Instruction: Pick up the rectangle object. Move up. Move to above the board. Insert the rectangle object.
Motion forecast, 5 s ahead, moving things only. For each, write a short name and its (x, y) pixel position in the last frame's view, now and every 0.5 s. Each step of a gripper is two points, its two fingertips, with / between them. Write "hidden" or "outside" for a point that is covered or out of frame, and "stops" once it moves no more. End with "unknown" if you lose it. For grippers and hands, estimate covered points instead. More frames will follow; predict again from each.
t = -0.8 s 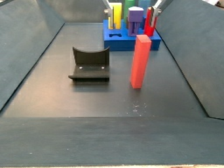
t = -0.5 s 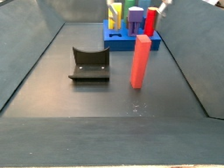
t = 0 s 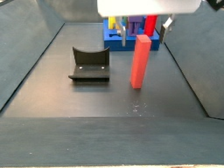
red rectangular block: (140, 61) (140, 61) (140, 61) (139, 60) (140, 53) (140, 46) (150, 28) (153, 15) (150, 5) (137, 1) hidden
gripper: (126, 45)/(158, 43) (127, 58)/(157, 55) (135, 59)/(148, 58) (132, 58)/(145, 57) (130, 57)/(144, 56) (134, 43)/(148, 42) (143, 20)/(159, 19) outside outside outside outside

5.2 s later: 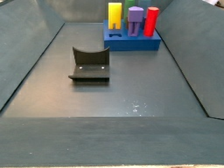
red rectangular block: hidden hidden hidden hidden hidden (120, 1) (118, 2) (114, 3) (113, 5) (113, 7) (114, 9)
gripper: outside outside outside outside outside outside outside outside outside outside outside/(113, 0)

